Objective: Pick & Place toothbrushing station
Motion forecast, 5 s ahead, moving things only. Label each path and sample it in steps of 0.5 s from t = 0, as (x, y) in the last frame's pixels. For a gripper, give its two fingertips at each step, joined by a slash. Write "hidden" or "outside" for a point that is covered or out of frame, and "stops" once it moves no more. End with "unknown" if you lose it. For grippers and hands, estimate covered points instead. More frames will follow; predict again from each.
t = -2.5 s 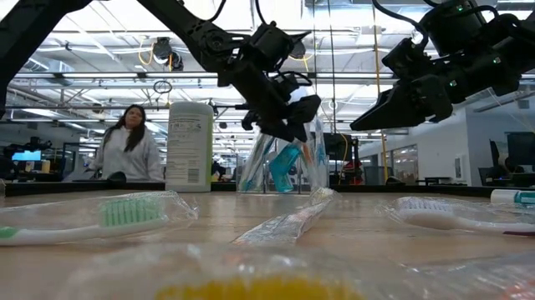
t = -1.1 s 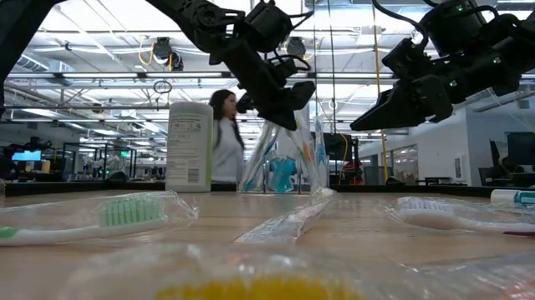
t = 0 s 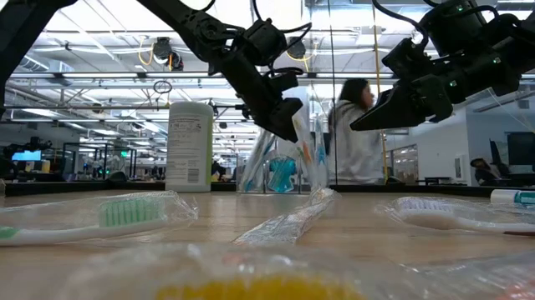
wrapped purple and white toothbrush: (468, 218) (468, 218) (468, 218) (468, 218) (468, 218) (468, 218) (468, 218) (468, 218) (474, 220) (487, 223) (441, 178)
robot's left gripper: (288, 137)/(296, 139) (282, 143)/(289, 147) (270, 143)/(276, 149) (265, 136)/(270, 142) (272, 110)/(280, 114) (232, 36)/(240, 32) (203, 44)/(208, 42) (199, 53)/(203, 52) stops
robot's right gripper: (356, 124)/(353, 124) (356, 124)/(353, 124) (356, 124)/(353, 124) (356, 124)/(353, 124) (356, 124)/(353, 124) (346, 98)/(344, 101) (356, 91)/(348, 98) (359, 40)/(338, 54) (422, 190)/(402, 194) (489, 215)/(459, 222) (412, 168)/(410, 169)

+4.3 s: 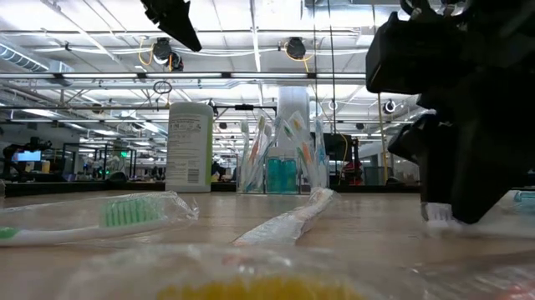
wrapped purple and white toothbrush: (483, 222) (493, 226) (362, 107) (319, 98) (314, 129) (315, 145) (317, 149) stops
robot's left gripper: (198, 51)/(201, 51) (198, 52)/(200, 52) (198, 51)/(201, 51) (198, 51)/(202, 51) (207, 44)/(211, 42) (185, 59)/(189, 56) (152, 83)/(155, 79) (70, 120)/(70, 101) outside outside outside
robot's right gripper: (464, 217)/(438, 222) (468, 223)/(461, 224) (308, 69)/(308, 69) (303, 35)/(303, 35) (308, 78)/(308, 78) (314, 107)/(314, 107) (317, 115)/(320, 114) (314, 111)/(323, 109) (322, 98)/(332, 94) (325, 104)/(335, 99) (325, 105)/(335, 101)

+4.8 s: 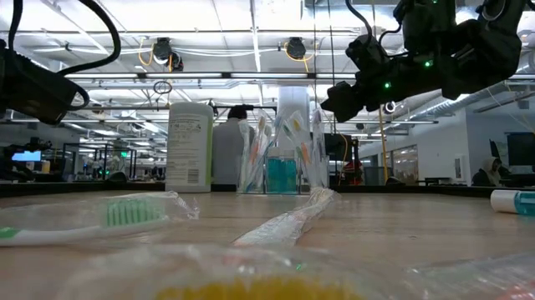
wrapped dark-tipped white toothbrush: hidden hidden (110, 143) (212, 118) (246, 103) (262, 103) (260, 135) (262, 147) stops
robot's left gripper: outside (74, 169)/(74, 168) (193, 109)/(194, 107) (255, 70)/(257, 70) (265, 62)/(268, 62) (267, 53)/(269, 52) (268, 101)/(271, 100) (263, 114)/(266, 114) (262, 116)/(266, 117) (251, 103)/(265, 105) (235, 64)/(247, 65)
robot's right gripper: (325, 104)/(335, 99) (324, 105)/(334, 101) (320, 120)/(319, 113) (322, 126)/(320, 119) stops

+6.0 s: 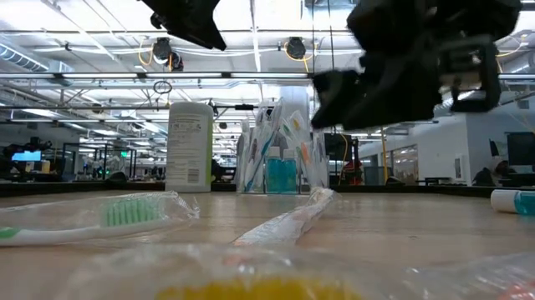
wrapped orange and white toothbrush: (289, 221) (294, 221) (273, 214) (298, 170) (309, 155) (321, 140) (325, 143) (320, 150) (320, 150) (323, 149) (326, 148)
wrapped green and white toothbrush: (92, 222) (92, 222) (85, 219) (52, 205) stops
robot's left gripper: (214, 47)/(226, 48) (214, 48)/(225, 49) (213, 49)/(224, 50) (213, 49)/(224, 51) (213, 50)/(224, 51) (213, 50)/(224, 51) (213, 50)/(224, 51) (213, 50)/(225, 51) (213, 50)/(225, 51) (217, 53)/(229, 49) (202, 72)/(210, 53)
robot's right gripper: (343, 126)/(317, 126) (328, 190)/(304, 183) (335, 221)/(323, 217) (348, 139)/(346, 138) (355, 77)/(354, 76) (351, 84)/(350, 83) (353, 107)/(352, 106) (333, 114)/(328, 106) (330, 125)/(322, 110) (315, 99)/(317, 90) (313, 94)/(318, 91)

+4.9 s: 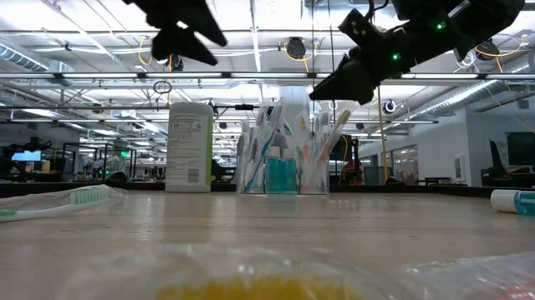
wrapped green and white toothbrush: (52, 205) (52, 205) (52, 205) (46, 205) (158, 125) (236, 96) (248, 123) (243, 144) (243, 150) stops
robot's left gripper: (218, 63)/(226, 45) (113, 113)/(124, 99) (58, 205)/(71, 206) (72, 215)/(78, 216) (216, 96)/(217, 95) (270, 46)/(271, 46) (253, 81)/(253, 81) (246, 112)/(246, 112) (244, 121)/(248, 120) (243, 121)/(254, 117) (255, 93)/(265, 86)

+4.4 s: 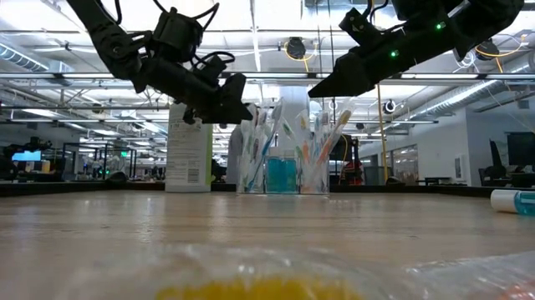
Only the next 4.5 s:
small blue mouthwash bottle: (517, 201) (517, 201) (517, 201) (517, 201) (517, 201) (517, 201) (517, 201) (517, 201) (523, 201) (529, 201)
robot's left gripper: (243, 121)/(253, 117) (253, 95)/(262, 89) (257, 95)/(265, 87) (256, 95)/(263, 86) (254, 99)/(262, 90) stops
robot's right gripper: (312, 93)/(318, 90) (312, 93)/(318, 90) (312, 93)/(318, 90) (312, 93)/(318, 90) (325, 110)/(328, 106) (379, 83)/(375, 85) (513, 128)/(512, 144) (503, 180)/(503, 184) (517, 211)/(512, 211) (506, 204)/(506, 204)

